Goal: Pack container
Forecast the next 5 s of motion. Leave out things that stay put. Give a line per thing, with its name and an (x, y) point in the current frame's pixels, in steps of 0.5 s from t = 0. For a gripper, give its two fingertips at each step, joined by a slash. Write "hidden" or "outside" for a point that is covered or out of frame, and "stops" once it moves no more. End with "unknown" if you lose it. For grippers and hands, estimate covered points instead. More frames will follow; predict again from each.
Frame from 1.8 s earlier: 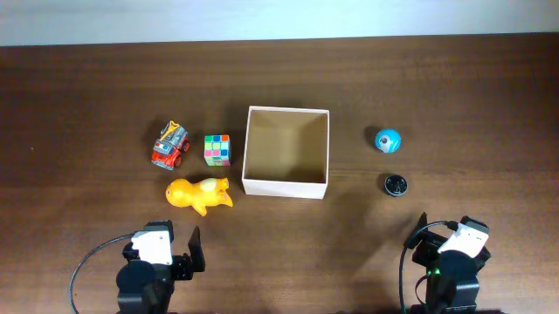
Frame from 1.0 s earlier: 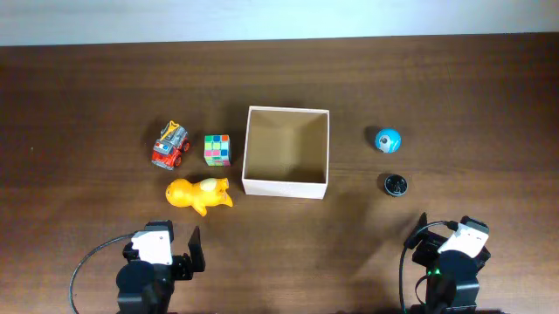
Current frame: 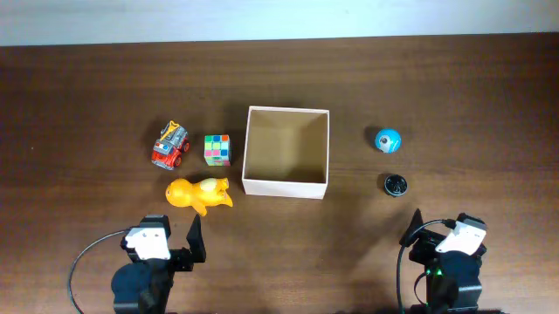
red and grey toy truck: (170, 146) (170, 146) (170, 146) (170, 146) (170, 146) (172, 145) (164, 113) (249, 105) (268, 133) (263, 143) (262, 143)
robot's left gripper: (153, 218)/(197, 217) (145, 189)/(191, 184) (143, 111)/(189, 105) (156, 139)/(197, 140) (149, 147)/(185, 154) (165, 149)/(182, 153) (154, 119)/(177, 123) (242, 104)/(267, 107) (259, 140)/(282, 144) (250, 147)/(283, 152) (220, 108)/(267, 114)
robot's right gripper: (417, 211)/(461, 227) (417, 182)/(465, 194) (394, 129)/(442, 139) (385, 132)/(430, 141) (385, 133)/(430, 142) (386, 139)/(431, 147) (386, 143)/(432, 151) (427, 144)/(472, 164) (425, 144)/(470, 165) stops

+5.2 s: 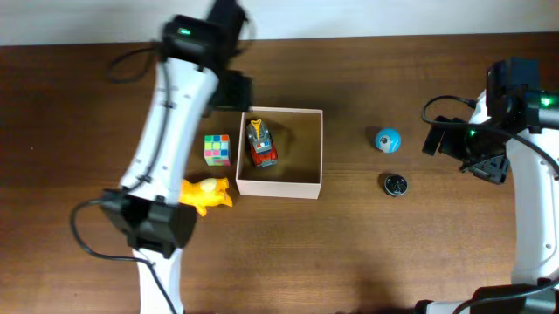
multicoloured puzzle cube: (218, 150) (217, 150) (216, 150) (216, 150) (215, 117) (245, 100) (288, 124) (308, 135) stops
robot's left gripper: (187, 106)/(234, 105) (189, 147)/(230, 143) (198, 158)/(235, 154) (205, 154)/(230, 152) (203, 137)/(225, 136) (268, 92)/(294, 95) (295, 133)/(318, 136) (286, 139)/(320, 142) (234, 94)/(271, 98) (153, 151)/(205, 150) (192, 200)/(227, 194)

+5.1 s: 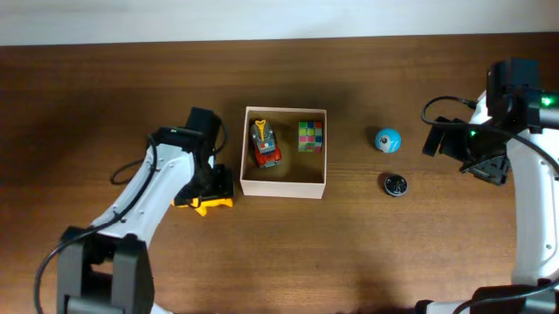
yellow toy animal: (199, 194) (196, 181) (193, 167) (244, 127) (289, 159) (286, 169) stops
robot's left gripper: (195, 202)/(227, 196) (210, 200)/(211, 200) (203, 171)/(204, 171) (264, 127)/(266, 127) (300, 161)/(307, 161) (287, 161)/(313, 160) (197, 112)/(238, 103) (67, 136)/(114, 110) (61, 139)/(108, 112) stops
robot's right gripper: (425, 151)/(470, 172) (425, 151)/(470, 172) (425, 151)/(470, 171) (425, 151)/(470, 171) (425, 151)/(470, 172) (425, 151)/(470, 172) (424, 134)/(468, 153) (383, 134)/(421, 143) (374, 140)/(407, 147) (375, 143)/(398, 148) (379, 137)/(394, 139)

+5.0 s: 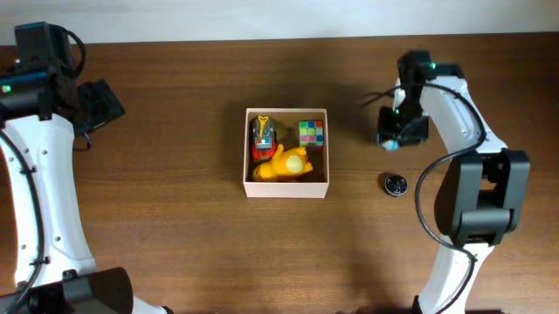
blue ball: (390, 138) (325, 95) (309, 107) (296, 123) (287, 133) (287, 133) (287, 133) (287, 133) (287, 133) (287, 133) hidden
robot's right gripper: (380, 140)/(395, 143) (316, 101)/(330, 100) (273, 131)/(292, 126) (291, 132)/(323, 126) (398, 121)/(442, 135) (384, 173)/(416, 183) (376, 186)/(400, 195) (380, 184)/(396, 189) (390, 161)/(407, 166) (314, 129)/(332, 127) (270, 152)/(295, 145)

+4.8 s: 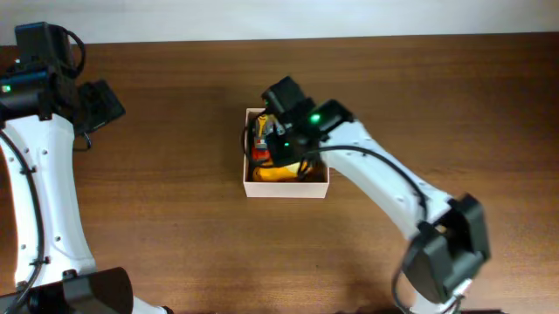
robot's left gripper: (61, 139)/(108, 112) (61, 139)/(108, 112) (61, 139)/(108, 112) (61, 139)/(108, 112) (61, 139)/(108, 112) (61, 139)/(108, 112) (61, 139)/(108, 112) (61, 139)/(108, 112) (61, 139)/(108, 112) (31, 138)/(85, 109) (89, 196)/(144, 181)
robot's right gripper: (274, 153)/(292, 148) (274, 154)/(306, 144) (259, 136)/(302, 119) (381, 113)/(437, 103) (432, 176)/(493, 171) (389, 214)/(434, 207) (384, 220)/(428, 213) (381, 224)/(423, 217) stops

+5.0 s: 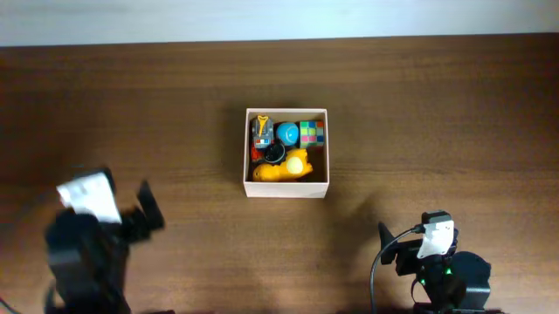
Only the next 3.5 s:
robot's left gripper: (89, 196)/(144, 181) (123, 228)/(171, 218) (145, 229)/(190, 224) stops

